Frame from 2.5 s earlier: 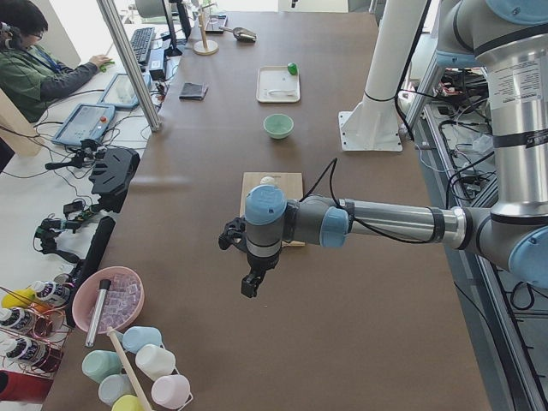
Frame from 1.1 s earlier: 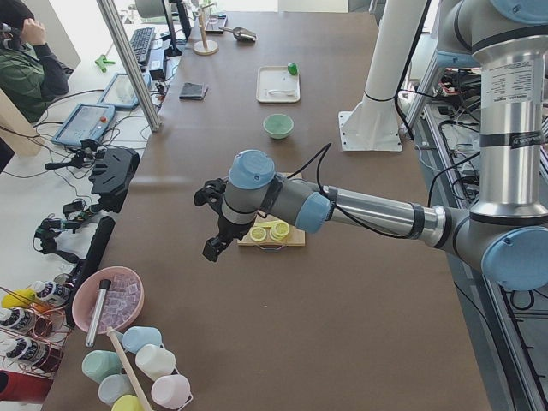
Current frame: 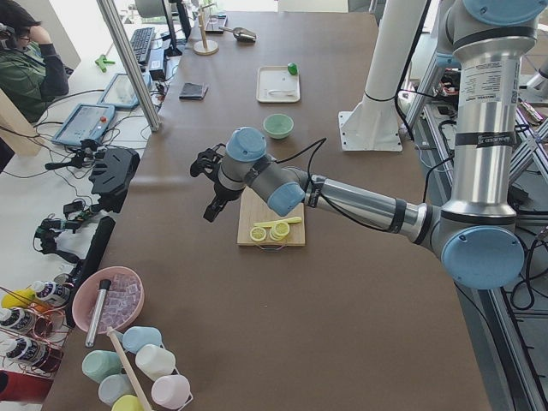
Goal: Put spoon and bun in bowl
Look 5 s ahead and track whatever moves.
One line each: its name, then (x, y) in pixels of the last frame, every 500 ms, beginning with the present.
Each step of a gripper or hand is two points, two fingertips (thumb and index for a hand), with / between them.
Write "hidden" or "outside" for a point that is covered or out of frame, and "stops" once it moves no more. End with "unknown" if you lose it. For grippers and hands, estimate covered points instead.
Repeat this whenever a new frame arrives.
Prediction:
person's hand: (28, 34)/(26, 27) (26, 36)/(22, 30) (24, 38)/(19, 34) stops
robot's left gripper: (212, 219)/(229, 198) (228, 200)/(239, 179) (236, 192)/(246, 171) (241, 187)/(251, 168) stops
robot's right gripper: (275, 1)/outside (270, 19)/(270, 14) (267, 44)/(269, 38) (270, 67)/(273, 59) (278, 85)/(280, 78) (279, 91)/(280, 85) (278, 92)/(279, 87) (278, 92)/(278, 88) (278, 93)/(278, 89) (278, 92)/(278, 90) (274, 90)/(274, 88)

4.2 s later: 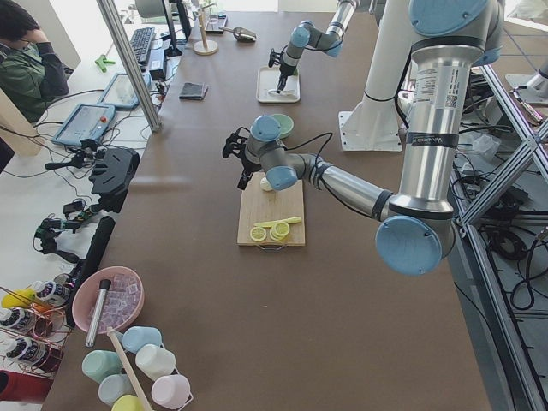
white spoon: (282, 92) (280, 91) (279, 90) (276, 101) (274, 114) (271, 118) stops
white bun: (267, 183) (267, 183) (267, 183) (267, 183) (267, 183) (267, 183) (267, 183) (267, 183) (266, 178) (268, 159) (275, 128)
robot's left gripper: (242, 187)/(251, 169) (242, 188)/(251, 169) (242, 188)/(251, 169) (242, 188)/(251, 169) (242, 188)/(252, 169) (243, 188)/(252, 169) (250, 186)/(258, 168) (263, 187)/(270, 170) (268, 185)/(272, 177) (266, 160)/(267, 157) (274, 128)/(274, 126)
robot's right gripper: (278, 93)/(278, 89) (277, 92)/(277, 90) (272, 90)/(273, 88) (268, 102)/(270, 100) (269, 117)/(271, 115) (271, 118)/(274, 116) (262, 99)/(272, 90) (254, 62)/(259, 52) (249, 46)/(252, 36) (248, 32)/(249, 23) (253, 14)/(252, 6)

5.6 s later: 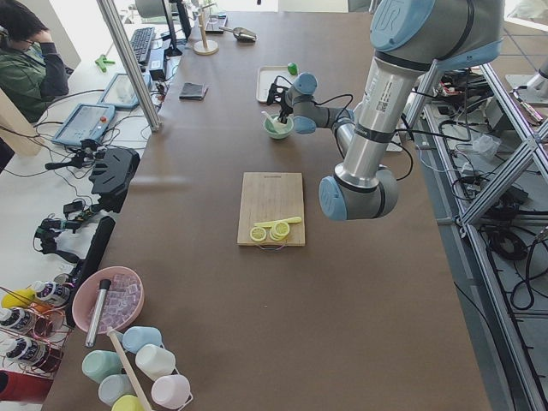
robot's left gripper: (280, 119)/(281, 116) (274, 127)/(279, 110) (252, 141)/(260, 126) (217, 189)/(234, 173) (223, 265)/(242, 242) (243, 304)/(258, 276) (244, 303)/(259, 275) (243, 299)/(258, 271) stops
robot's right gripper: (258, 5)/outside (260, 4)/outside (271, 0)/outside (276, 0)/outside (276, 2)/outside (276, 3)/outside (277, 4)/outside (278, 5)/outside stops

